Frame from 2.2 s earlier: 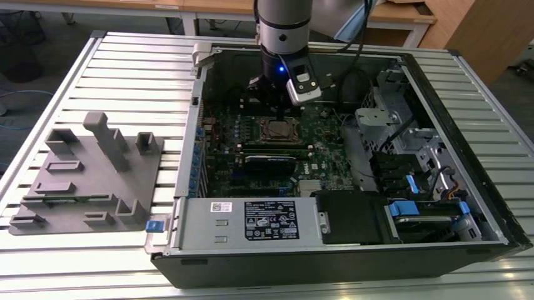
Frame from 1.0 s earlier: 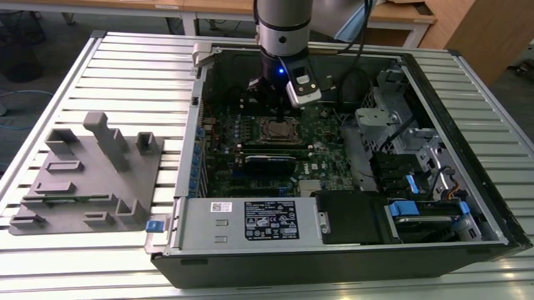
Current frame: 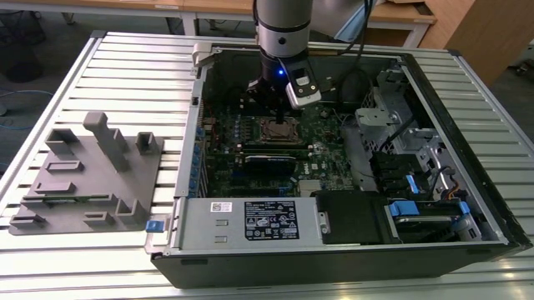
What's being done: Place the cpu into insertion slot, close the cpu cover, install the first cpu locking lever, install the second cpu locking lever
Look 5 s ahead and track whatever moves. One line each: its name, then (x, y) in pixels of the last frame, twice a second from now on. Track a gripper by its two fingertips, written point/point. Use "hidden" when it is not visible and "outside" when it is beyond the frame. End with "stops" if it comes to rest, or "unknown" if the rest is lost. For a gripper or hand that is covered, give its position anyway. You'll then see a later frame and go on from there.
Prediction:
gripper: (281, 128)/(281, 128) (281, 128)/(281, 128) (281, 129)/(281, 129) (281, 131)/(281, 131) (281, 133)/(281, 133) (281, 135)/(281, 135) (281, 136)/(281, 136) (282, 137)/(281, 137) stops

